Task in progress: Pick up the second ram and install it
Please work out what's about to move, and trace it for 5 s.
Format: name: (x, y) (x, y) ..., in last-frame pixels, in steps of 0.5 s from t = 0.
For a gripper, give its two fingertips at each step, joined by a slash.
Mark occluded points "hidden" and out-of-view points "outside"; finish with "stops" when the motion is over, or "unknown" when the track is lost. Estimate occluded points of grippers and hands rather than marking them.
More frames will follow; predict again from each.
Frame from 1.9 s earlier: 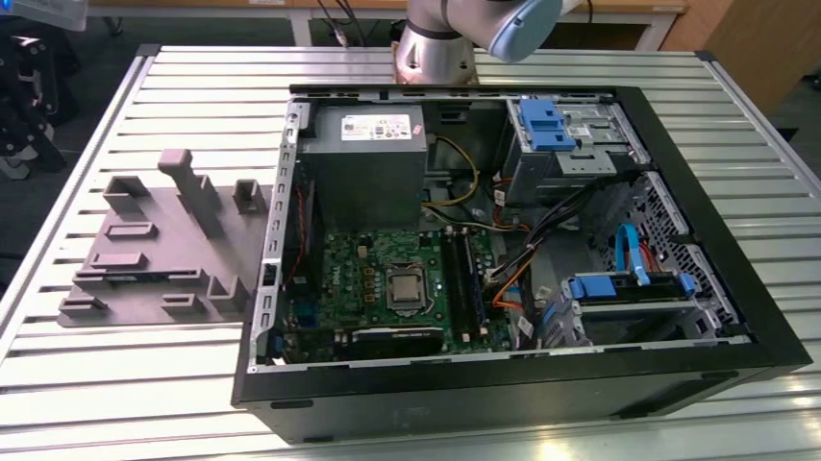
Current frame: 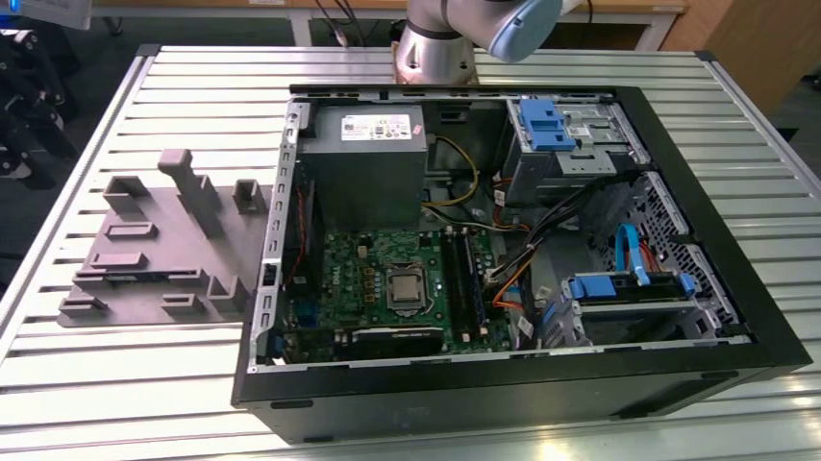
gripper: (64, 159)/(44, 189) (67, 165)/(48, 195) (71, 173)/(53, 203) (76, 180)/(58, 210) (79, 187)/(62, 217) (83, 193)/(67, 223) (86, 203)/(73, 226) (89, 208)/(77, 231) (91, 212)/(78, 236) (92, 216)/(80, 240) (94, 219)/(81, 243)

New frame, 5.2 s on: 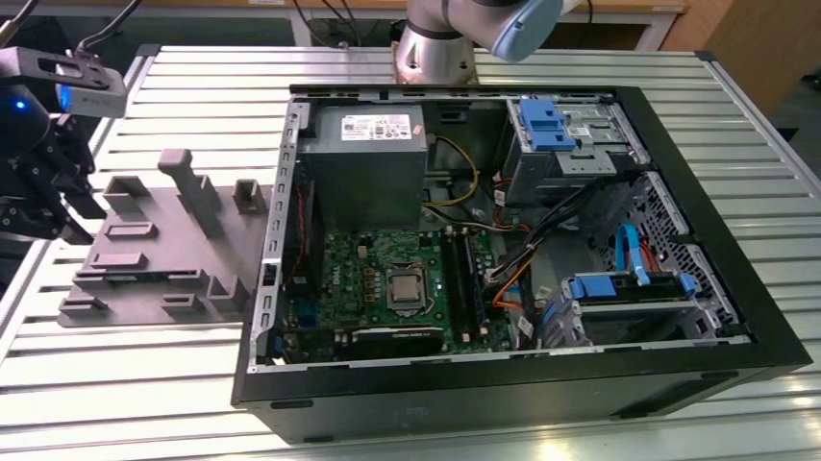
gripper: (94, 221)/(82, 244) (95, 223)/(83, 246) (96, 225)/(84, 248) (97, 226)/(85, 249) (97, 226)/(85, 250) (99, 229)/(87, 253) (102, 234)/(91, 257) (106, 239)/(95, 262) (110, 245)/(99, 268) (114, 250)/(104, 273) (118, 254)/(108, 277)

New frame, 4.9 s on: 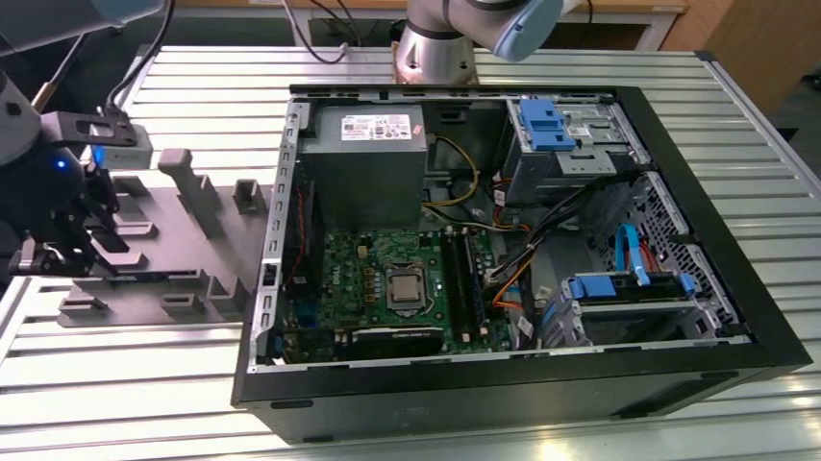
gripper: (117, 253)/(107, 276) (121, 258)/(111, 280) (122, 259)/(112, 281) (125, 261)/(116, 284) (125, 262)/(116, 284) (126, 261)/(117, 284) (127, 261)/(118, 283) (128, 262)/(119, 284) (130, 264)/(121, 286) stops

